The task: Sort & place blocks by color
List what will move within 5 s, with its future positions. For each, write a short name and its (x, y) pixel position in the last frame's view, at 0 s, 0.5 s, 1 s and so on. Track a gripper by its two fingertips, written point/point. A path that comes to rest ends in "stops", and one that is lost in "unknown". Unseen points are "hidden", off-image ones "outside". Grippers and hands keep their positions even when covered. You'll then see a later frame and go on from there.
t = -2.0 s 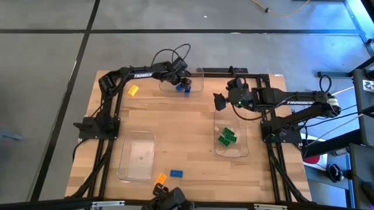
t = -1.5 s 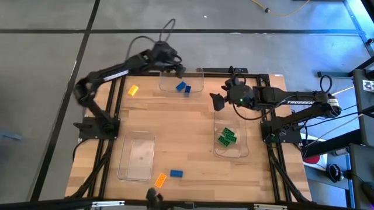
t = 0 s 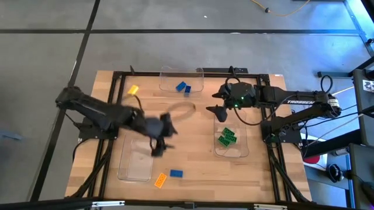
blue toy brick: (176, 173) (176, 173) hidden hidden hidden hidden (170, 90) (177, 87) (182, 78) (183, 81) (184, 88)
robot's left gripper: (178, 135)/(175, 148) (178, 167)/(174, 179) (177, 168)/(174, 179) (176, 166)/(174, 177) (175, 165)/(175, 170) (172, 117)/(173, 121) (170, 90)/(171, 94) (177, 91)/(177, 95) (182, 81)/(184, 85) (179, 83)/(182, 86) (179, 86)/(182, 89)
robot's right gripper: (206, 108)/(212, 97) (208, 108)/(214, 96) (208, 108)/(214, 95) (209, 105)/(215, 93) (209, 104)/(215, 92) (209, 104)/(215, 92) (203, 104)/(207, 91) (202, 107)/(205, 94) stops

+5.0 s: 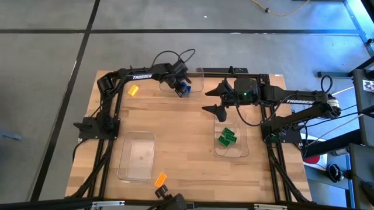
blue toy brick: (184, 88) (179, 92) stops
yellow toy brick: hidden hidden hidden hidden hidden hidden (238, 98) (238, 98) (238, 98) (226, 91) (202, 98)
robot's left gripper: (179, 86)/(182, 89) (179, 86)/(183, 91) (183, 71)/(187, 77) (170, 88)/(170, 96) (167, 86)/(167, 95) (167, 86)/(167, 95) (167, 85)/(167, 94) (166, 84)/(167, 92) (166, 82)/(167, 91) (166, 81)/(167, 90) (170, 87)/(171, 95)
robot's right gripper: (202, 108)/(206, 95) (202, 108)/(206, 95) (202, 106)/(206, 93) (201, 104)/(205, 91) (201, 104)/(204, 91) (218, 80)/(230, 75) (233, 93)/(245, 91) (233, 99)/(245, 97) (234, 101)/(241, 100) (222, 93)/(226, 92) (201, 101)/(201, 97)

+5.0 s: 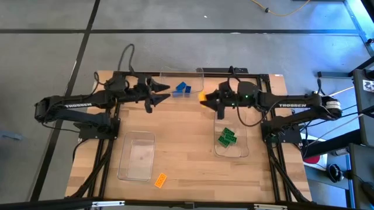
yellow toy brick: (202, 98) (197, 96) (193, 94) (189, 93) (187, 93) (186, 94) (176, 92) (165, 90) (157, 88) (156, 110) (142, 146)
robot's left gripper: (170, 87)/(171, 95) (184, 95)/(184, 102) (187, 96)/(186, 104) (186, 97)/(185, 105) (190, 97)/(189, 105) (190, 97)/(190, 103) (190, 99)/(189, 104) (178, 92)/(178, 96) (161, 91)/(161, 96) (160, 107)/(159, 112) (136, 149)/(134, 154)
robot's right gripper: (201, 101)/(201, 97) (186, 103)/(187, 98) (184, 109)/(184, 103) (188, 96)/(188, 91) (184, 99)/(184, 94) (182, 102)/(183, 97) (182, 103)/(183, 97) (195, 98)/(197, 85) (215, 89)/(219, 75) (218, 88)/(222, 74) (218, 84)/(224, 70)

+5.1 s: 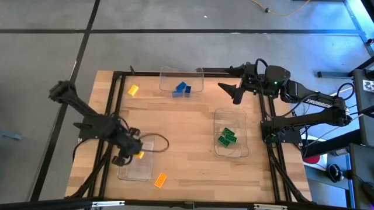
robot's left gripper: (135, 150)/(132, 155) (137, 151)/(135, 158) (138, 144)/(135, 154) (162, 87)/(164, 97) (170, 87)/(170, 96) (169, 85)/(170, 95) (167, 79)/(170, 87) (134, 80)/(142, 83) (129, 89)/(137, 91) (130, 87)/(138, 89) (136, 93)/(144, 94)

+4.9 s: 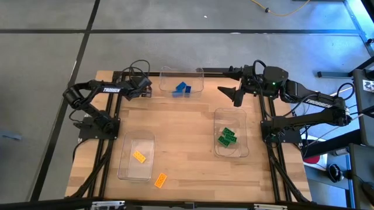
yellow toy brick: hidden hidden hidden (162, 89) (179, 97) (186, 100) (180, 101) (158, 125) hidden hidden hidden
robot's left gripper: (134, 92)/(143, 93) (140, 96)/(146, 97) (146, 93)/(150, 93) (160, 90)/(161, 93) (180, 99)/(181, 103) (188, 103)/(188, 107) (187, 102)/(187, 107) (157, 124)/(157, 128) (134, 158)/(133, 164) (139, 165)/(138, 171) (140, 163)/(138, 171)
robot's right gripper: (218, 87)/(223, 74) (218, 88)/(223, 75) (218, 88)/(223, 75) (212, 91)/(217, 77) (192, 99)/(193, 87) (187, 108)/(186, 96) (188, 108)/(186, 95) (204, 95)/(206, 82) (215, 98)/(218, 84) (216, 101)/(218, 87) (216, 101)/(218, 87)

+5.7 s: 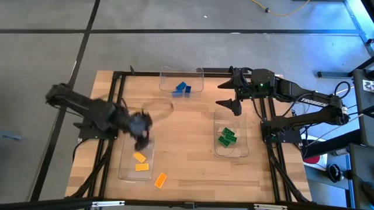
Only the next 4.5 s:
yellow toy brick: (161, 180) (161, 180) (161, 180) (161, 180) hidden hidden hidden (163, 178) (175, 159) (181, 135)
robot's left gripper: (149, 133)/(151, 143) (168, 103)/(169, 115) (173, 98)/(173, 111) (179, 146)/(175, 158) (166, 182)/(165, 183) (161, 184)/(161, 184) (161, 181)/(161, 181) (162, 176)/(162, 176) (177, 152)/(177, 152) (179, 128)/(179, 128)

